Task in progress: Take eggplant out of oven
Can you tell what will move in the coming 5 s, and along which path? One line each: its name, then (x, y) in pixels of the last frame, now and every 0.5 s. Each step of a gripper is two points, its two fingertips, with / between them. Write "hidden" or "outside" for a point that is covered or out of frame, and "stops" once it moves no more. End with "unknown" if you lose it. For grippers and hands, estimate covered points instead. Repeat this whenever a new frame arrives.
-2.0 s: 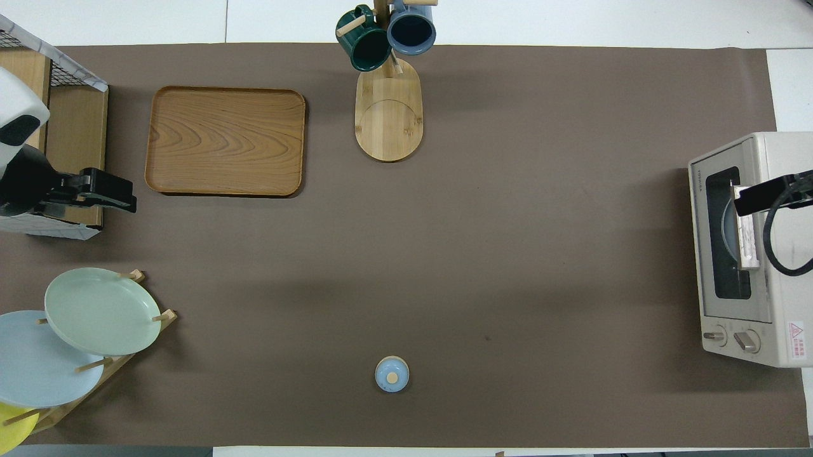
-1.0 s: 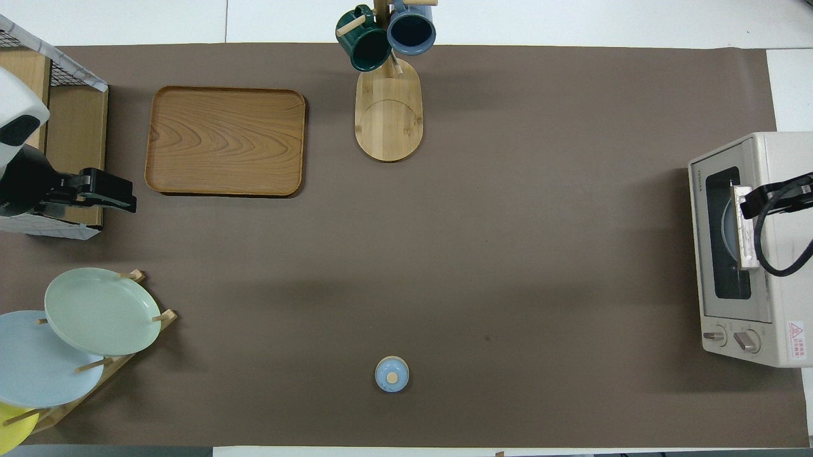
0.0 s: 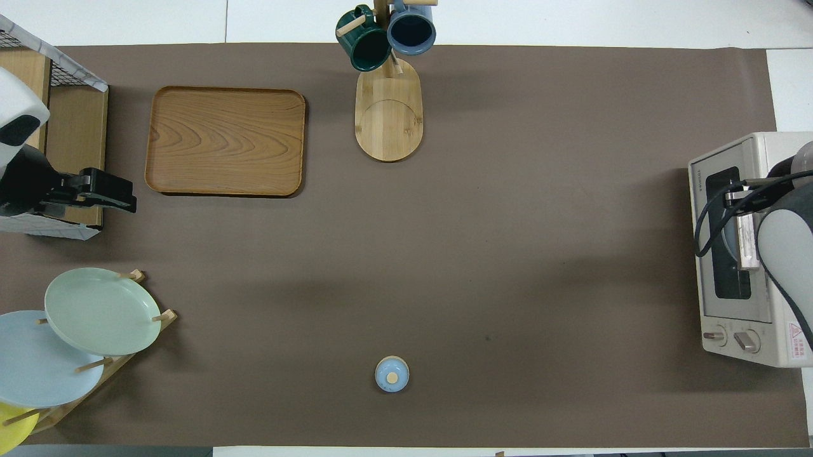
toaster oven door: (730, 230) (730, 230) (727, 230) (695, 233) (670, 236) (660, 238) stops
light blue plate: (758, 230) (758, 230) (758, 230) (758, 230) hidden hidden hidden (722, 226) (711, 223) hidden (544, 242)
robot's right gripper: (737, 210)/(736, 210) (746, 221)/(745, 221) (743, 222)/(743, 222) (668, 217)/(668, 217) (617, 216)/(617, 216) (602, 217)/(601, 217) (648, 214)/(628, 214) (684, 222)/(664, 222) (668, 227)/(660, 227) (622, 230)/(621, 230) (480, 255)/(479, 255)

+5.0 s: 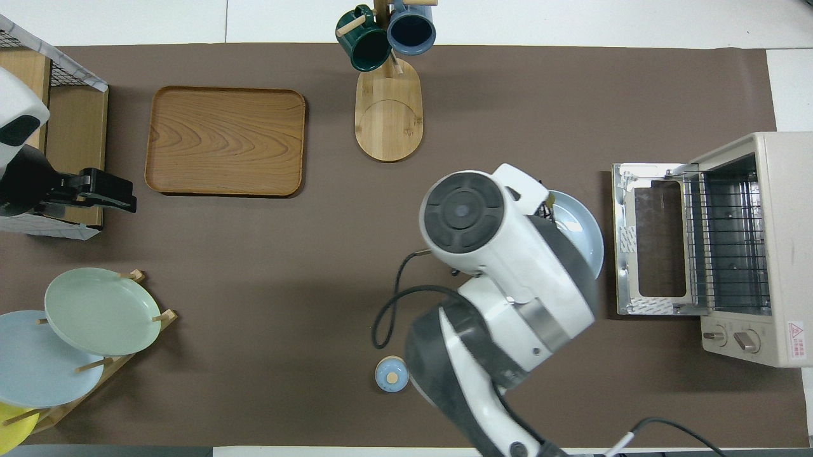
toaster oven door: (658, 239) (658, 239) (658, 239) (658, 239) (658, 239) (658, 239) (658, 239) (658, 239) (661, 238) (691, 233) (724, 230)
light blue plate: (556, 239) (426, 273) (403, 280) (386, 272) stops
dark purple eggplant: (550, 234) (434, 268) (417, 275) (397, 267) hidden (393, 265) (393, 265) (393, 265) (393, 265) (381, 256) (337, 222)
robot's left gripper: (127, 203)/(60, 208) (127, 203)/(60, 208) (127, 203)/(60, 208) (127, 203)/(60, 208) (129, 204)/(62, 209) (206, 220)/(142, 223) (355, 233)/(303, 241) (397, 250)/(353, 261) (398, 256)/(364, 264) (389, 261)/(376, 264) (333, 200)/(320, 204)
robot's right gripper: (492, 254)/(491, 254) (367, 274)/(366, 274) (356, 283)/(355, 283) (334, 269)/(330, 269) (383, 242)/(354, 246) (517, 227)/(517, 227) (579, 235)/(579, 235) (603, 240)/(603, 240) (610, 237)/(609, 237) (656, 222)/(655, 222) (748, 221)/(748, 221)

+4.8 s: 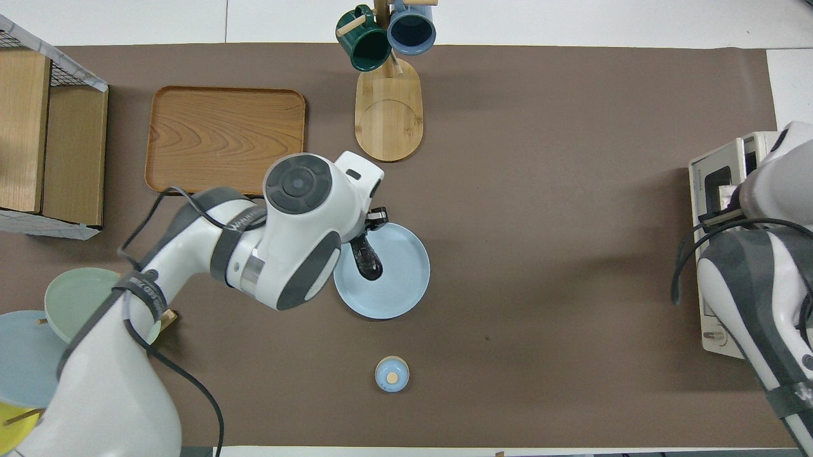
dark purple eggplant: (362, 236) (292, 196) (230, 158) (227, 151) (229, 144) (236, 143) stops
robot's left gripper: (365, 230)/(351, 233) (264, 167)/(251, 170) (232, 154)/(220, 155) (231, 148)/(219, 149) (233, 136)/(221, 135) (238, 142)/(201, 141) (182, 130)/(134, 133) (103, 167)/(38, 166) (92, 221)/(23, 223) (109, 223)/(42, 228) (100, 220)/(32, 225)
robot's right gripper: (724, 218)/(723, 218) (774, 215)/(774, 215) (759, 214)/(737, 219) (778, 214)/(708, 226) (775, 205)/(704, 217) (790, 208)/(720, 215) (795, 218)/(724, 224) (807, 216)/(736, 221) (806, 214)/(735, 218) (809, 208)/(737, 212) (810, 208)/(739, 212)

